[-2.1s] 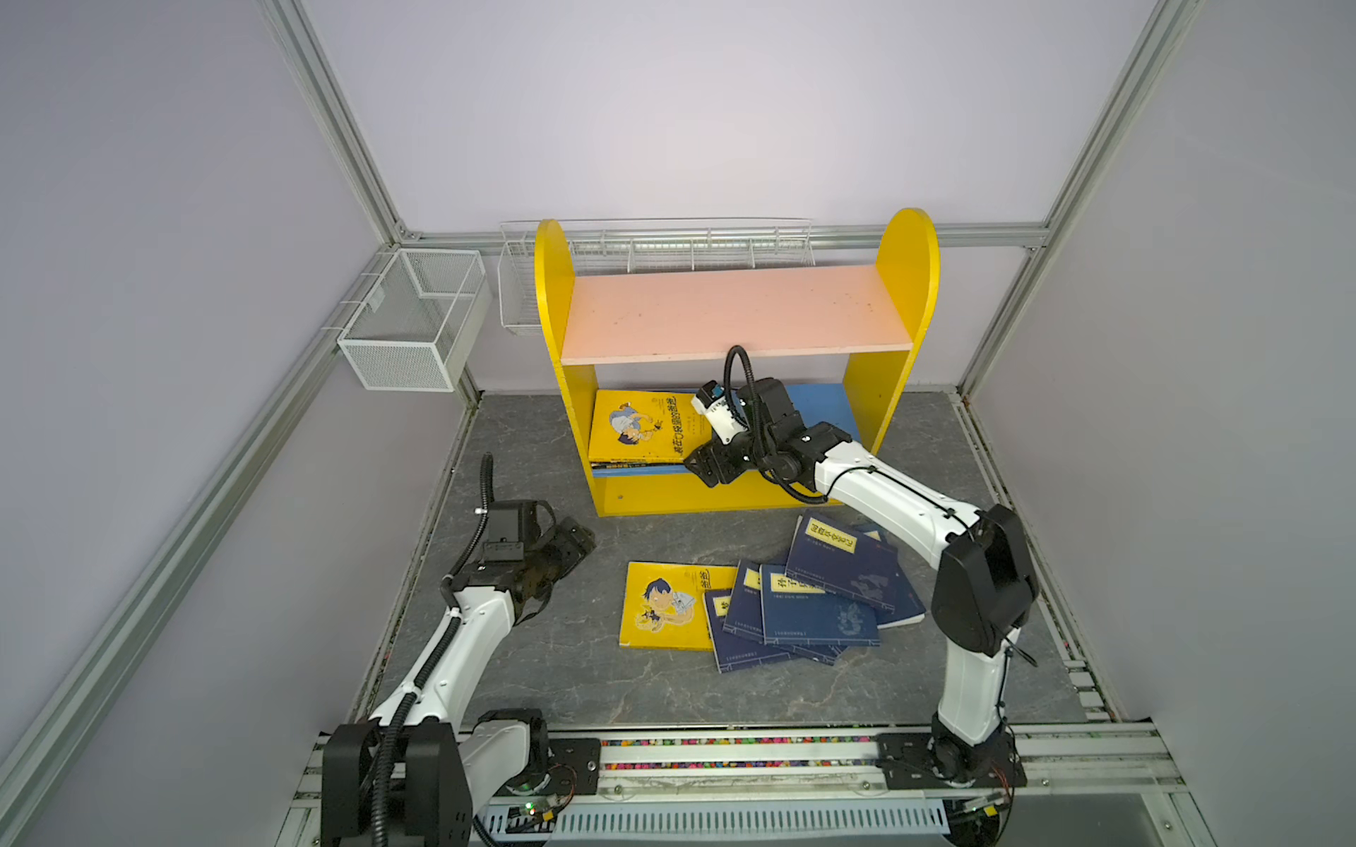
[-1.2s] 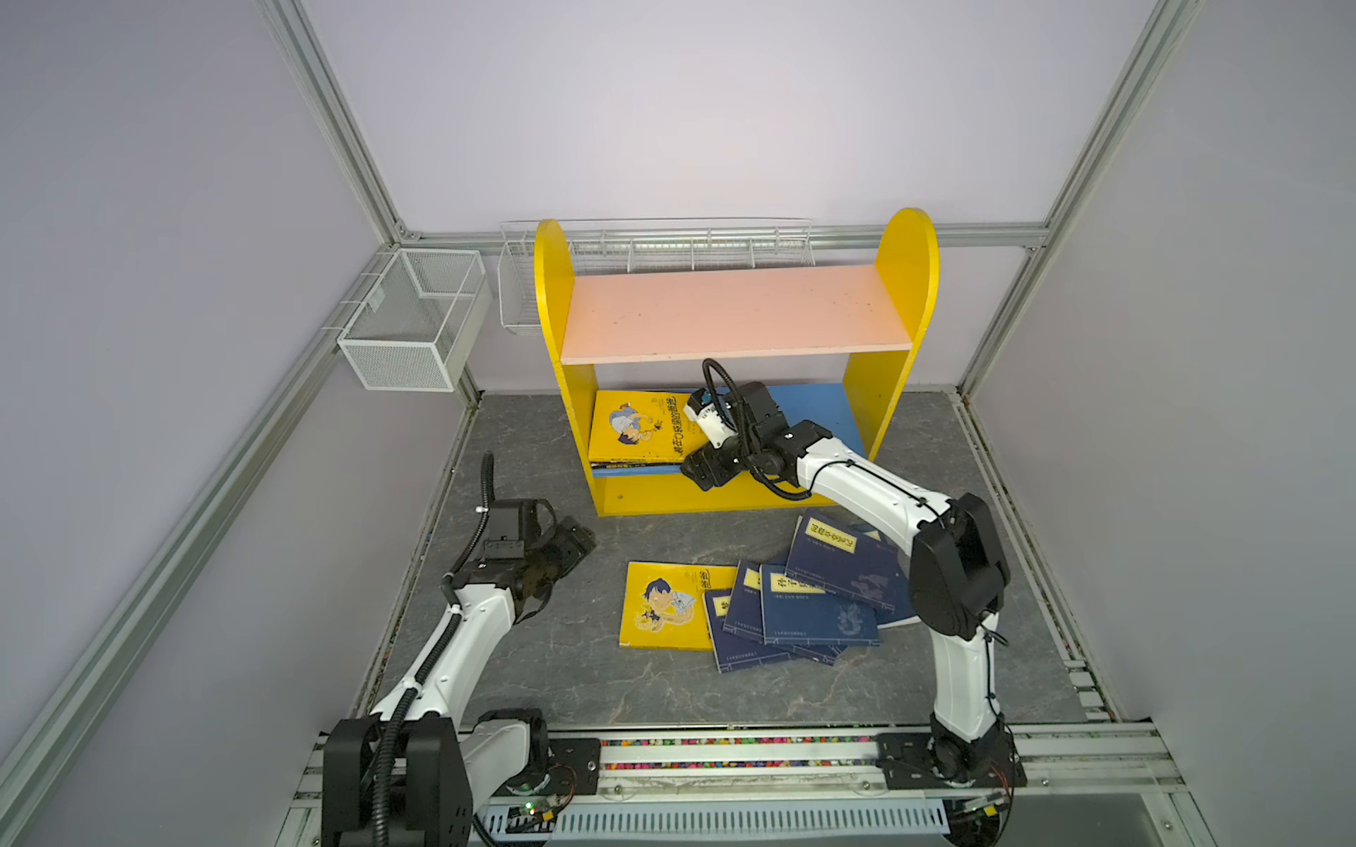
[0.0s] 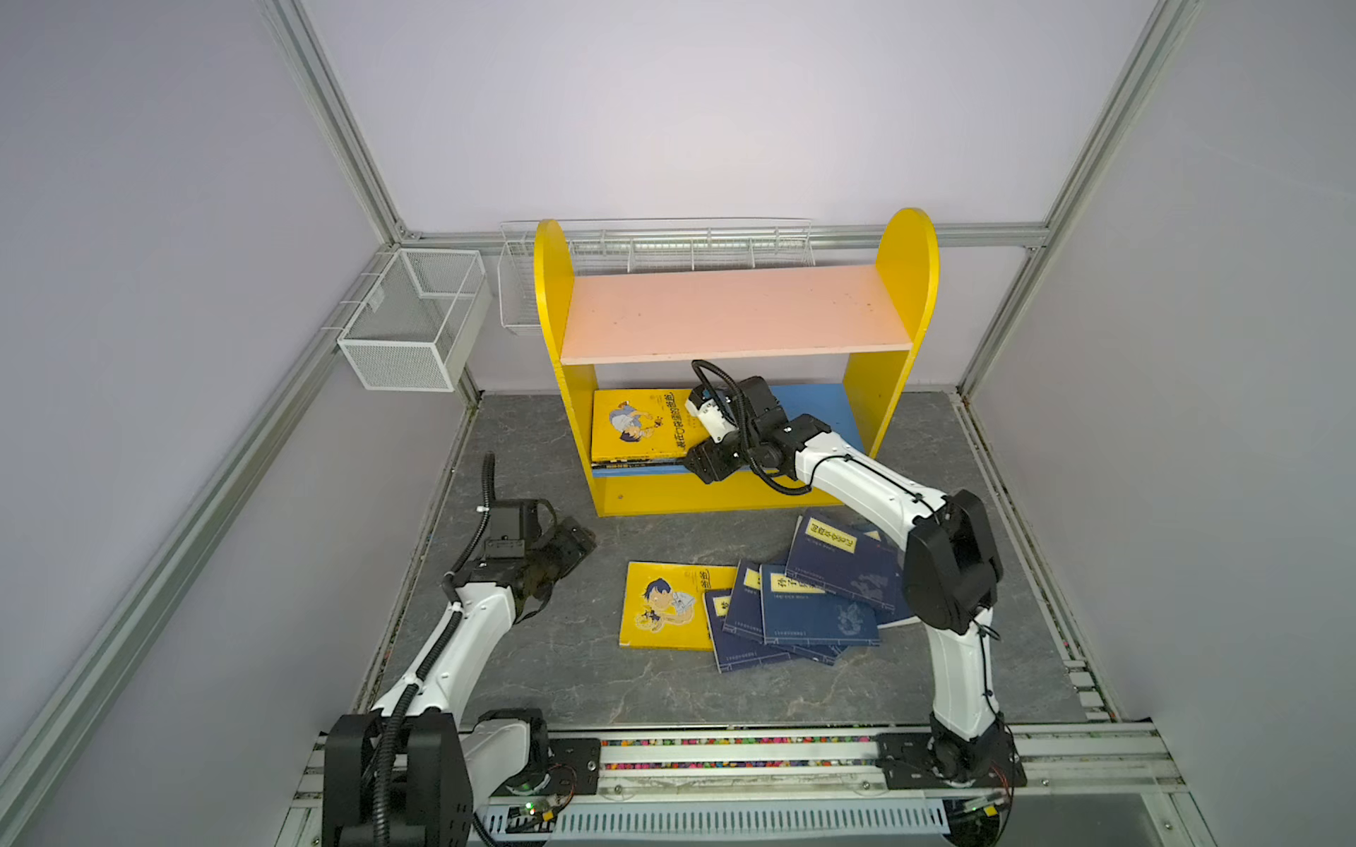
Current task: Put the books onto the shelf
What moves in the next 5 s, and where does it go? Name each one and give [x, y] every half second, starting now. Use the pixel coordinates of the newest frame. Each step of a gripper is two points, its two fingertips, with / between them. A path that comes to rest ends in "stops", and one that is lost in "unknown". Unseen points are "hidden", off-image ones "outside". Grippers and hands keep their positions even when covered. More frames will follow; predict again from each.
dark blue book: [841, 561] [841, 561] [841, 561] [841, 561] [841, 561] [852, 563] [862, 565] [875, 567] stops
dark blue book: [818, 606] [818, 606] [818, 606] [818, 606] [818, 606] [828, 606] [839, 606] [853, 607] stops
dark blue book: [788, 612] [788, 612] [788, 612] [788, 612] [788, 612] [797, 612] [806, 612] [818, 612] stops
dark blue book: [767, 623] [767, 623] [767, 623] [767, 623] [767, 623] [778, 620] [788, 617] [799, 616] stops
dark blue book: [871, 580] [871, 580] [871, 580] [871, 580] [871, 580] [882, 582] [894, 584] [909, 586] [916, 587] stops
left gripper: [581, 527]/[593, 542] [581, 527]/[593, 542] [587, 529]/[599, 545] [594, 531]/[606, 549] [602, 534]/[612, 553] [621, 552]/[627, 573] [641, 571]/[642, 593] [650, 578]/[650, 601] [644, 581]/[644, 605] [634, 583]/[634, 606] [630, 579]/[630, 603]
right gripper: [684, 459]/[703, 483] [683, 458]/[702, 481] [686, 461]/[704, 486] [690, 466]/[708, 493] [695, 470]/[712, 500] [704, 516]/[722, 543] [713, 562]/[731, 586] [720, 583]/[738, 606] [706, 582]/[722, 605] [689, 573]/[707, 594] [697, 568]/[716, 590]

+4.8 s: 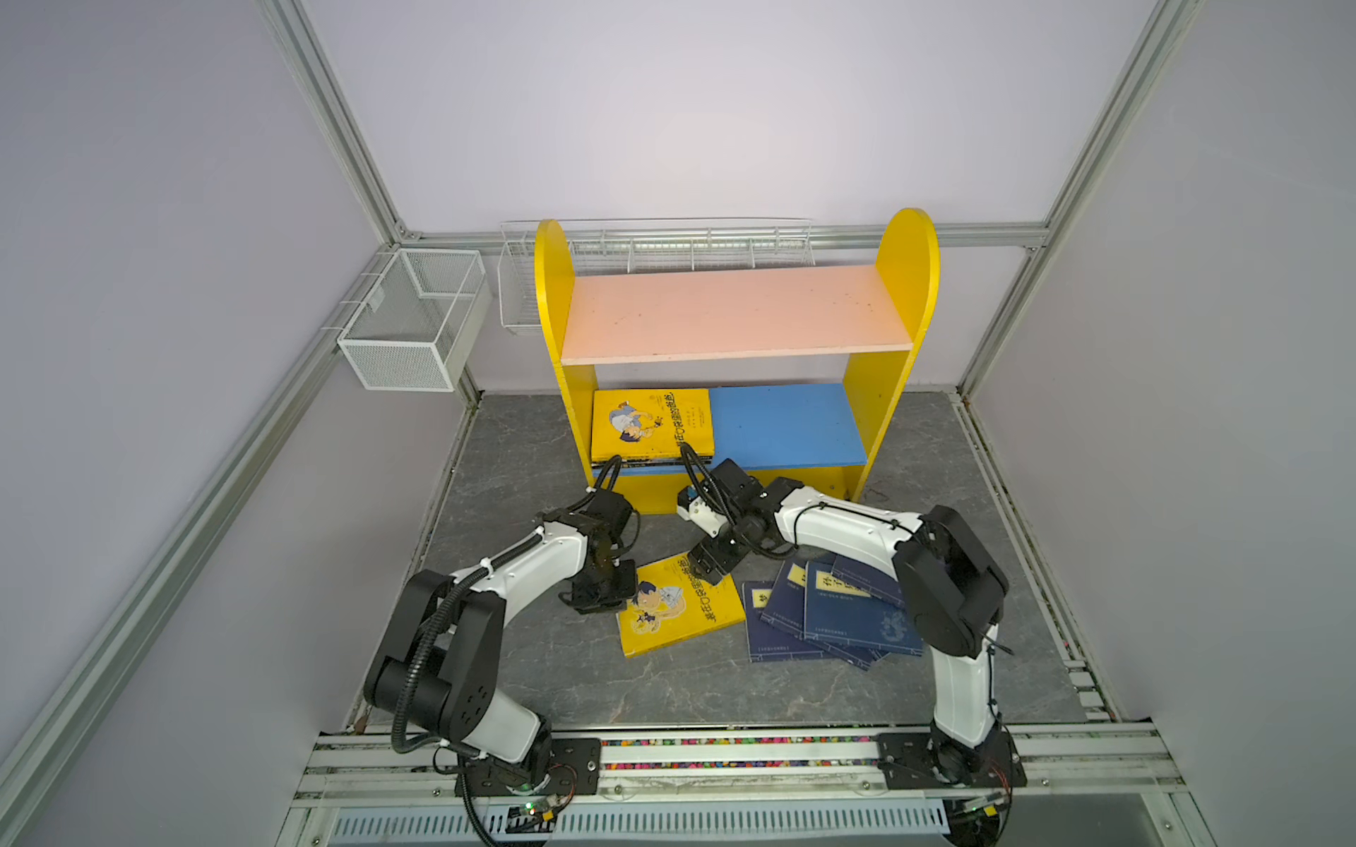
yellow cartoon book: [678, 601] [682, 597] [676, 588] [671, 580] [663, 565] [661, 522] [663, 474] [653, 453] [655, 453] [651, 444] [648, 435]
left gripper: [629, 580]/[629, 603] [631, 576]/[631, 601] [626, 572]/[626, 596] [620, 568]/[620, 590] [620, 549]/[622, 563] [628, 543]/[630, 555] [646, 517]/[646, 527] [644, 491]/[642, 502] [636, 470]/[634, 481] [629, 462]/[628, 473] [625, 455]/[625, 465]
right gripper: [691, 561]/[710, 582] [706, 578]/[725, 601] [703, 564]/[723, 584] [700, 549]/[721, 567] [694, 543]/[708, 551] [703, 508]/[711, 516] [716, 466]/[720, 474] [712, 447]/[716, 455] [710, 453]/[714, 462] [718, 472]/[723, 481] [719, 477]/[725, 488]

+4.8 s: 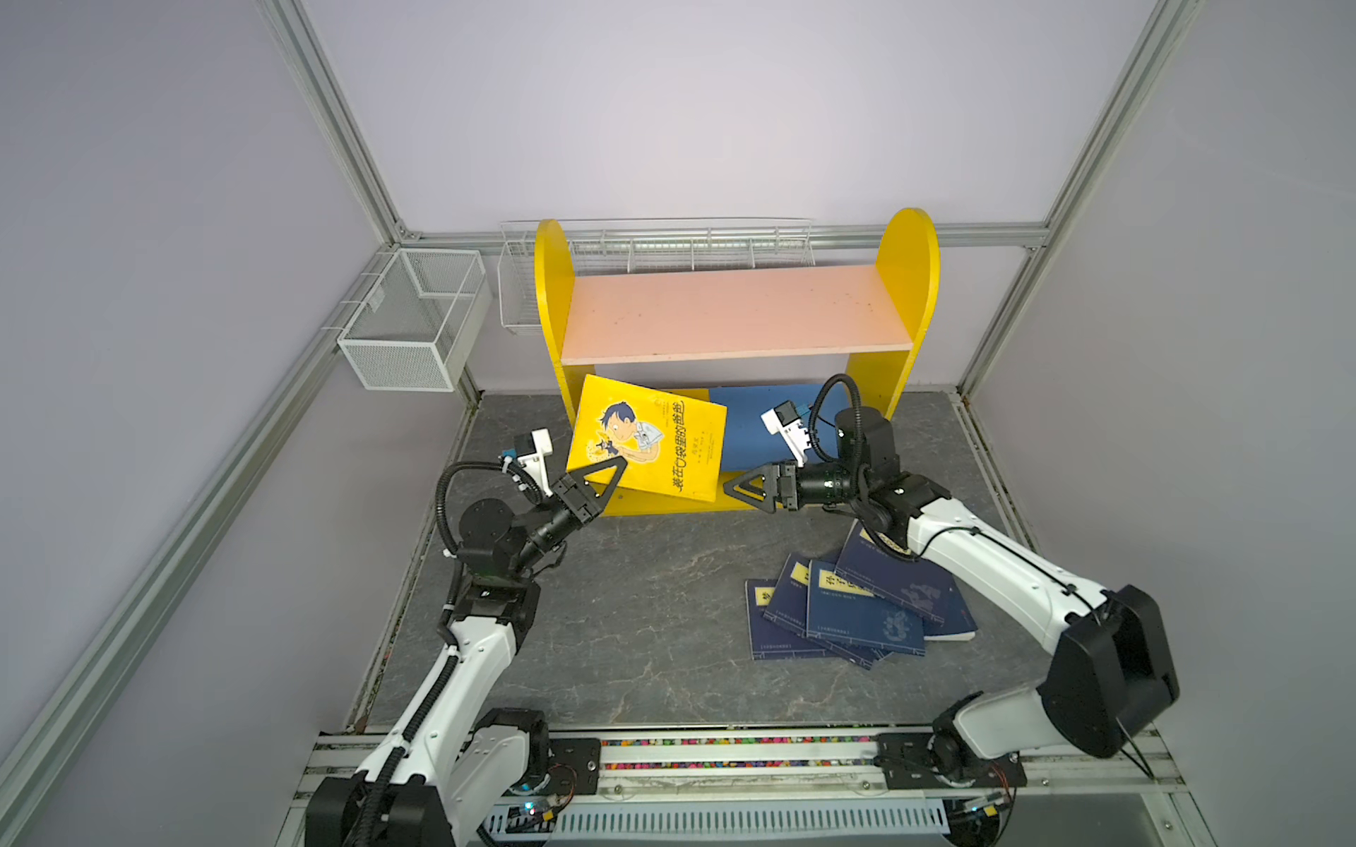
yellow cartoon book: [648, 438] [648, 430] [648, 421] stops
left gripper: [625, 457]/[625, 468] [625, 451]/[625, 461] [625, 444]/[625, 454] [597, 469]/[605, 487] [569, 498]/[584, 523] [566, 510]/[581, 536] stops
right gripper: [722, 483]/[729, 493] [714, 469]/[719, 479] [705, 456]/[710, 465] [705, 441]/[709, 450] [704, 428]/[708, 437] [695, 419]/[699, 428] [693, 413]/[697, 426] [691, 429]/[701, 448] [689, 446]/[705, 470] stops

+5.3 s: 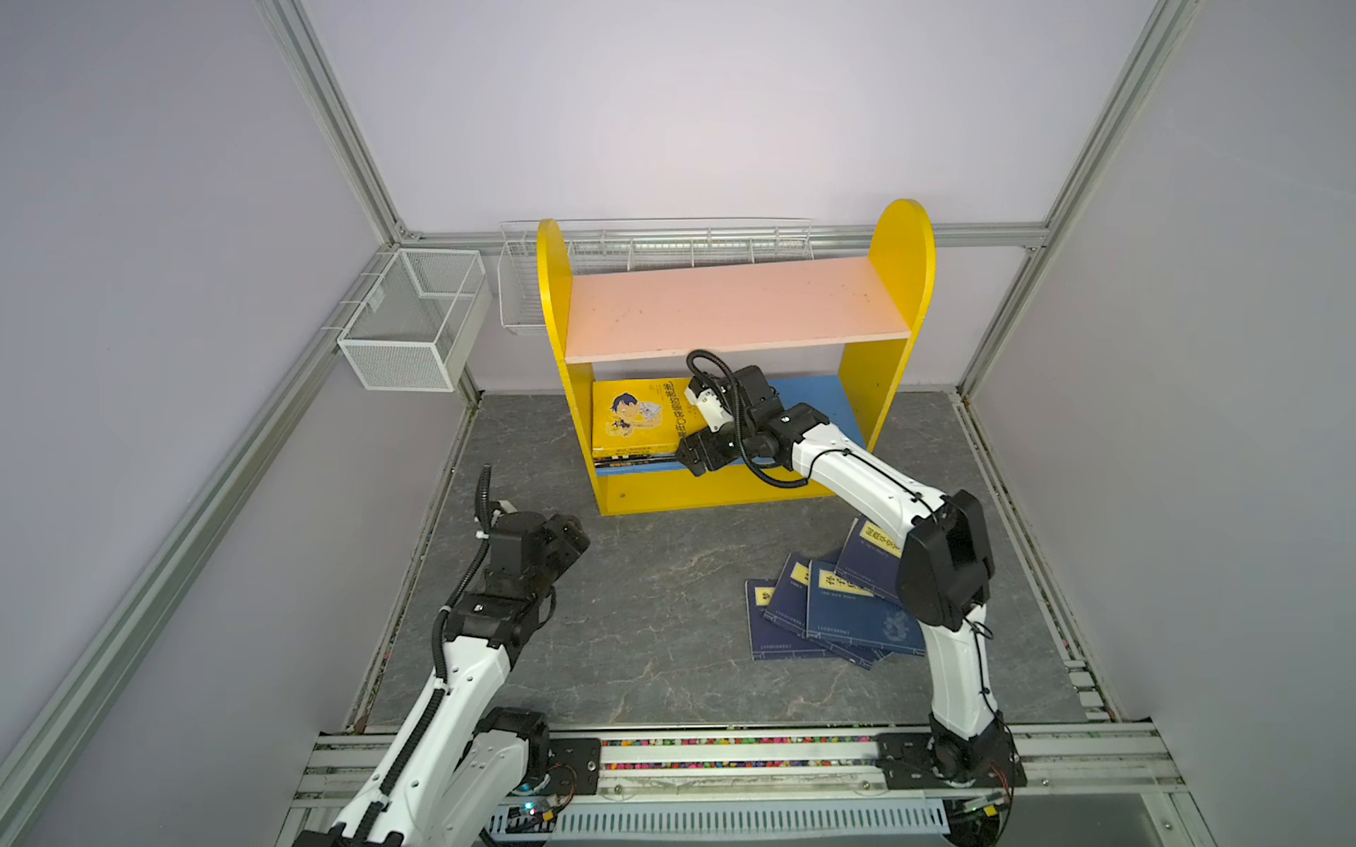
dark blue book: [892, 570] [892, 570] [892, 570] [891, 569] [886, 566] [877, 555] [873, 548] [873, 545] [875, 537] [865, 526] [825, 499]
left gripper: [574, 519]/[589, 542] [578, 517]/[591, 540] [608, 500]/[617, 523] [723, 528]/[717, 556] [811, 531]/[799, 551] [824, 534]/[813, 554] [828, 530]/[817, 549] [831, 527]/[820, 546] [825, 527]/[816, 544] [820, 517]/[814, 536] [780, 481]/[778, 492]
right gripper: [678, 449]/[695, 474] [727, 445]/[739, 476] [811, 466]/[811, 500] [891, 527]/[909, 547] [895, 552]/[902, 575] [880, 555]/[885, 577] [877, 552]/[883, 572] [897, 542]/[900, 561] [906, 542]/[910, 559] [899, 530]/[905, 545] [861, 500]/[865, 511]

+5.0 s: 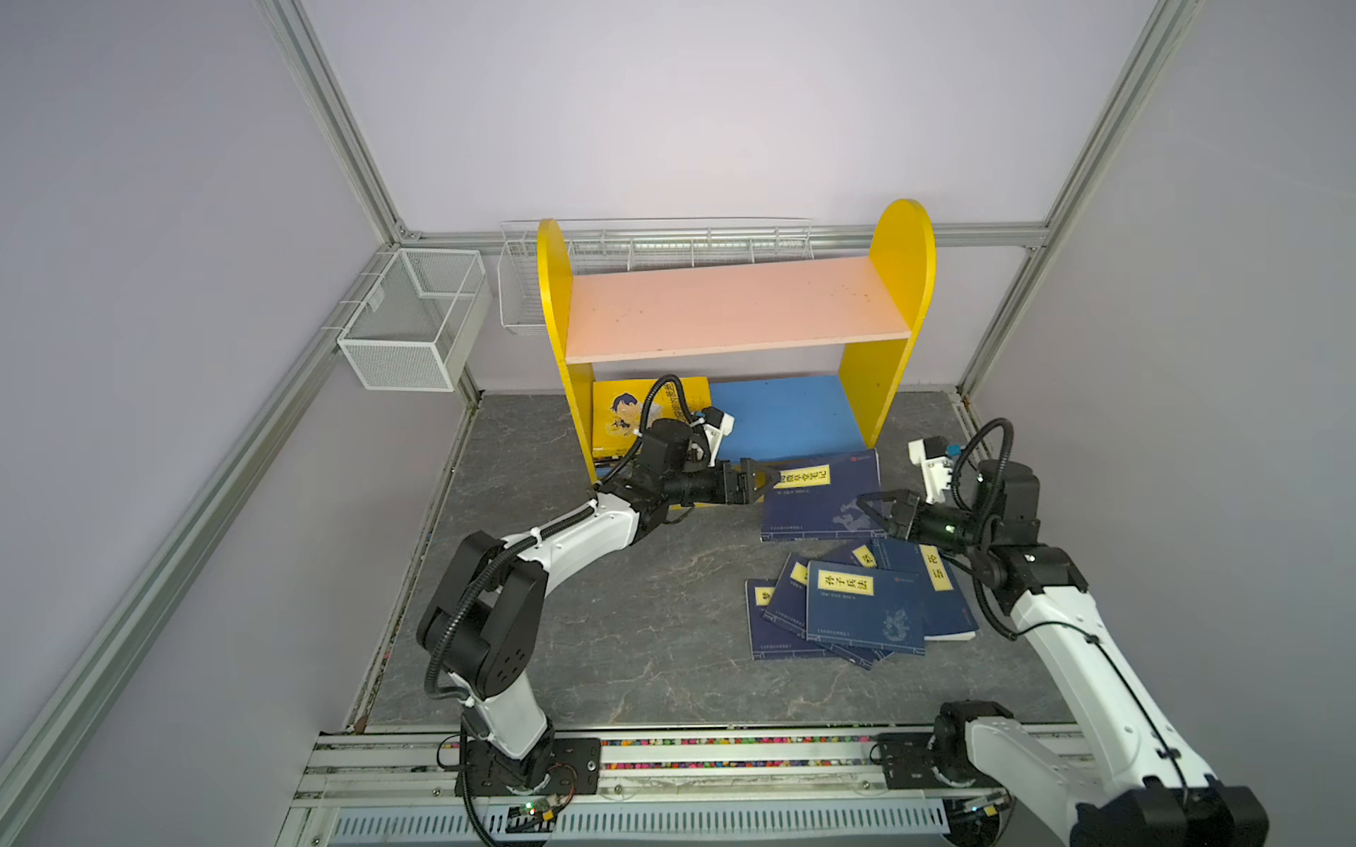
dark blue book: [822, 498] [794, 483] [786, 468] [800, 430] [795, 420] [794, 423] [795, 417] [802, 413] [810, 418] stops
left gripper: [778, 479]/[775, 489] [756, 476]/[754, 487] [753, 468]/[751, 479] [762, 438]/[762, 449] [763, 428]/[763, 439] [766, 429]/[766, 440] [767, 425]/[765, 439] [739, 422]/[728, 460] [737, 436]/[722, 476] stops
right gripper: [858, 498]/[862, 508] [826, 481]/[831, 489] [816, 471]/[820, 481] [816, 466]/[822, 477] [814, 460]/[820, 471] [813, 446]/[817, 456] [809, 437]/[814, 448] [809, 431]/[815, 442] [820, 436]/[826, 449] [831, 434]/[836, 453] [816, 445]/[816, 468]

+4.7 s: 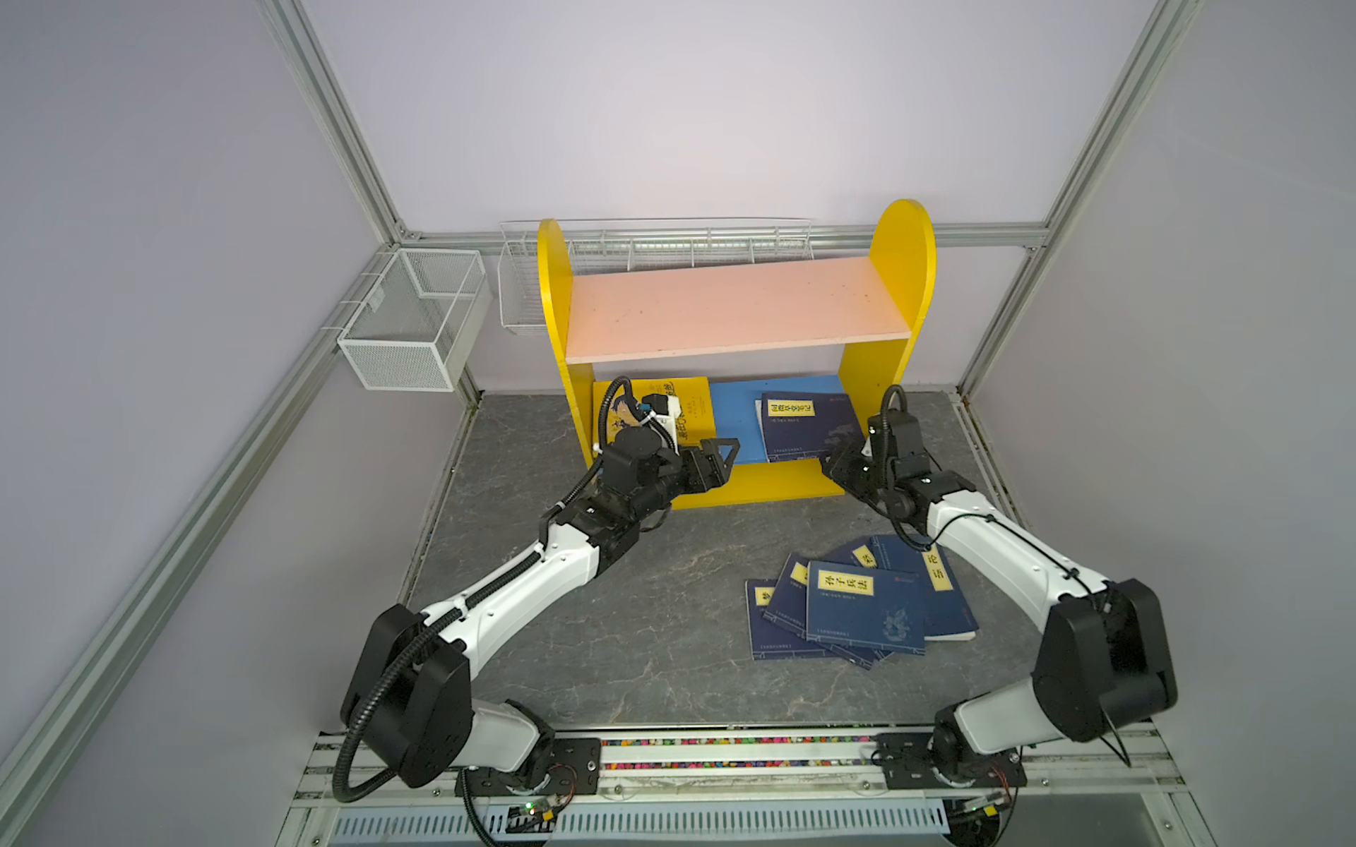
dark blue book: [864, 608] [864, 608] [864, 608] [864, 607] [862, 606] [829, 583] [821, 577] [808, 573] [797, 573] [786, 573] [786, 551]
left gripper: [739, 440]/[725, 479] [735, 445]/[725, 481] [756, 470]/[744, 503] [781, 513]/[769, 539] [809, 565]/[797, 582] [800, 558]/[784, 575] [795, 553]/[778, 570] [794, 551]/[778, 568] [792, 549]/[775, 567] [789, 546]/[772, 565] [735, 515]/[725, 540]
right gripper: [826, 440]/[826, 466] [807, 449]/[807, 470] [828, 465]/[826, 488] [858, 515]/[858, 538] [894, 582]/[896, 606] [862, 567]/[868, 583] [856, 564]/[861, 578] [844, 547]/[850, 561] [834, 545]/[840, 558] [824, 545]/[832, 557] [824, 521]/[833, 534]

